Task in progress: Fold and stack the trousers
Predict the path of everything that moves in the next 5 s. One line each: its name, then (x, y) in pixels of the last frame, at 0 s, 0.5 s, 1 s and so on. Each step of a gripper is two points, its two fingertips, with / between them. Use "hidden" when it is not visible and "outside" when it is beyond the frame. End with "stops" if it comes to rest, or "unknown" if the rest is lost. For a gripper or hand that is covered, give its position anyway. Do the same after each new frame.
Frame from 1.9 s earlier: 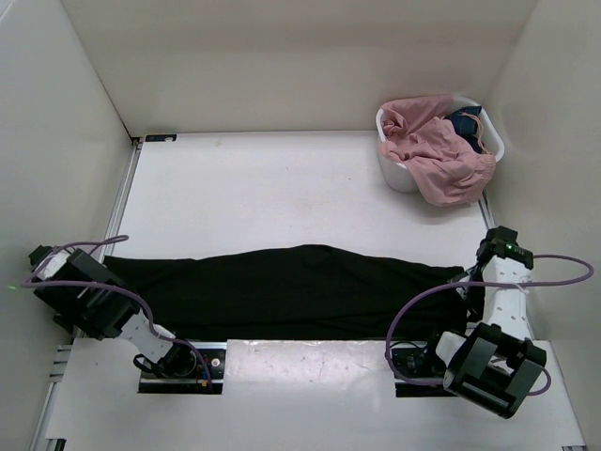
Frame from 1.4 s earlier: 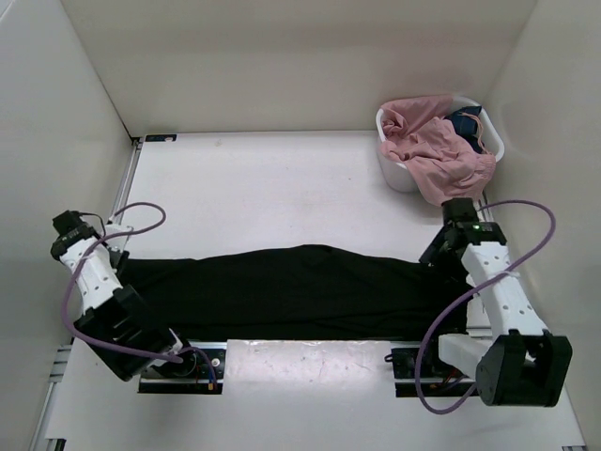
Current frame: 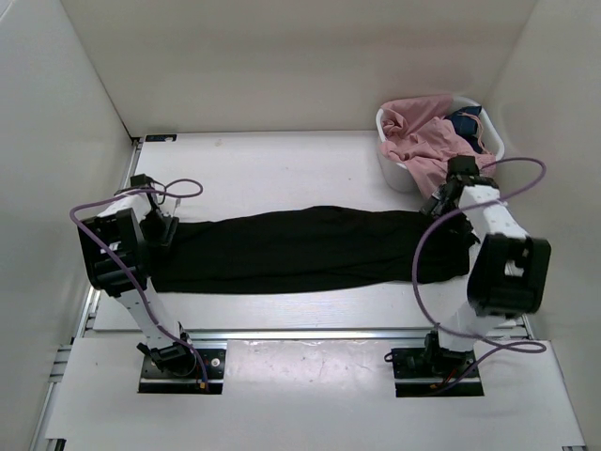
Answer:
black trousers: (311, 251) (312, 252) (314, 254) (316, 257) (281, 259) stops
robot's left gripper: (155, 253)/(169, 256) (156, 255)/(170, 257) (161, 258)/(176, 260) (176, 258)/(191, 262) (176, 265)/(191, 269) stops
robot's right gripper: (429, 221)/(453, 238) (446, 251)/(467, 275) (461, 256)/(461, 256) (457, 210)/(458, 211) (333, 239)/(334, 239) (304, 239)/(306, 239) (298, 244)/(312, 239) (325, 270)/(341, 264) (324, 276)/(340, 268) (337, 275)/(339, 274) (318, 242)/(318, 242)

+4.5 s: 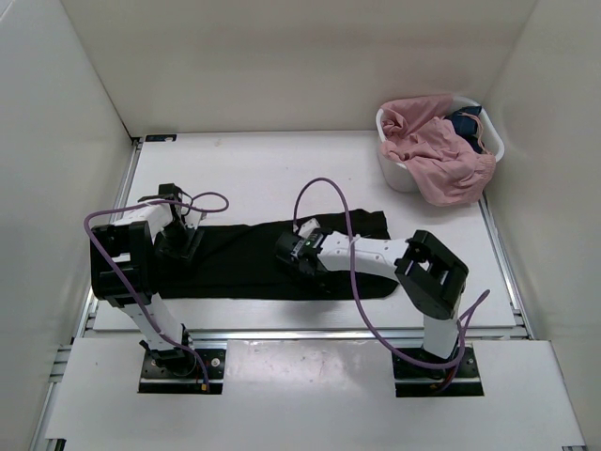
black trousers: (278, 259) (278, 259) (277, 259) (276, 259) (277, 259) (277, 259) (277, 259) (276, 259) (284, 258) (326, 257) (335, 262)
robot's left gripper: (174, 265)/(190, 269) (174, 265)/(190, 269) (174, 265)/(190, 269) (173, 265)/(190, 269) (173, 266)/(189, 270) (173, 266)/(189, 271) (172, 267)/(189, 271) (171, 268)/(188, 273) (170, 269)/(187, 274) (176, 228)/(196, 232) (224, 255)/(239, 258)
robot's right gripper: (338, 274)/(339, 274) (315, 241)/(315, 241) (286, 256)/(286, 256) (264, 268)/(287, 261) (339, 234)/(344, 235) (360, 280)/(360, 280) (353, 243)/(385, 250) (363, 253)/(389, 266) (365, 254)/(365, 254) (417, 215)/(418, 215) (317, 222)/(318, 222)

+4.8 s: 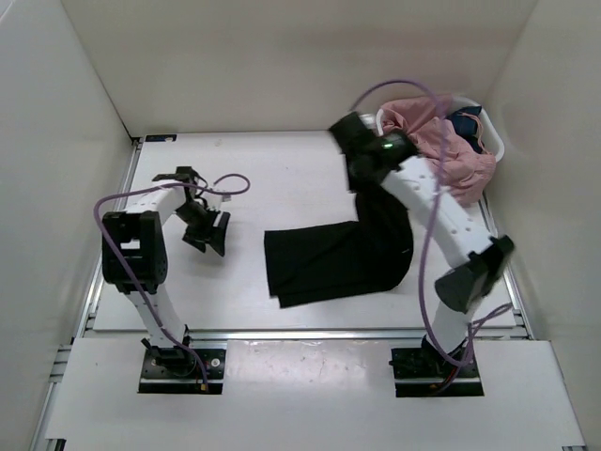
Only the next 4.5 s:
black trousers: (346, 254) (322, 274) (325, 278) (325, 280) (325, 280) (314, 266) (301, 248) stops
robot's left gripper: (207, 251)/(224, 254) (238, 263)/(249, 264) (239, 262)/(250, 264) (252, 227)/(264, 235) (292, 294)/(296, 311) (272, 269)/(277, 287) (250, 220)/(255, 238) (221, 153)/(243, 175) (103, 218)/(137, 219) (89, 246)/(125, 240)
robot's right gripper: (363, 188)/(363, 188) (311, 251)/(312, 251) (302, 291)/(312, 280) (339, 253)/(368, 246) (365, 239)/(392, 248) (365, 254)/(370, 257) (351, 257)/(357, 262) (370, 214)/(397, 233) (409, 217)/(442, 234) (421, 222)/(457, 238)

